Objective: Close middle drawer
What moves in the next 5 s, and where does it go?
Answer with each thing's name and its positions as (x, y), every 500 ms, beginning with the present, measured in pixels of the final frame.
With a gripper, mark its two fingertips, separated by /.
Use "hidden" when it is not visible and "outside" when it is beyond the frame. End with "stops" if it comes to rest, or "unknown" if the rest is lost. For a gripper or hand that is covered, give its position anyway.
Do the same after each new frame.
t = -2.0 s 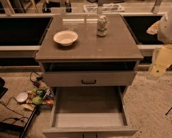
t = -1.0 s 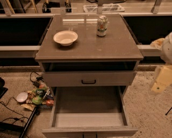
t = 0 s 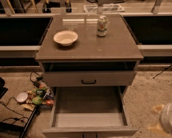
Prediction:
grey drawer with black handle: (89, 111) (89, 111) (89, 111) (89, 111) (89, 111) (89, 111) (89, 111) (89, 109) (89, 104) (89, 99) (89, 96)
robot gripper: (151, 110)/(148, 128) (145, 121)/(143, 129) outside outside outside outside (107, 137)/(107, 137) (105, 136)/(105, 136) (104, 128)/(104, 130) (104, 121)/(104, 123) (104, 117)/(104, 120)

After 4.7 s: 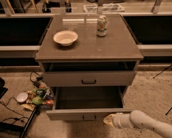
grey drawer with black handle: (89, 97) (89, 95) (89, 92) (88, 88) (88, 85) (88, 83) stops
robot gripper: (104, 119)/(104, 121) (104, 117)/(104, 119) (104, 116)/(103, 118) (104, 110)/(104, 112) (104, 103)/(104, 105) (104, 98)/(104, 100) (104, 98)/(104, 100) (105, 98)/(104, 100) (105, 101)/(105, 103) (109, 110)/(108, 113) (114, 123)/(115, 126)

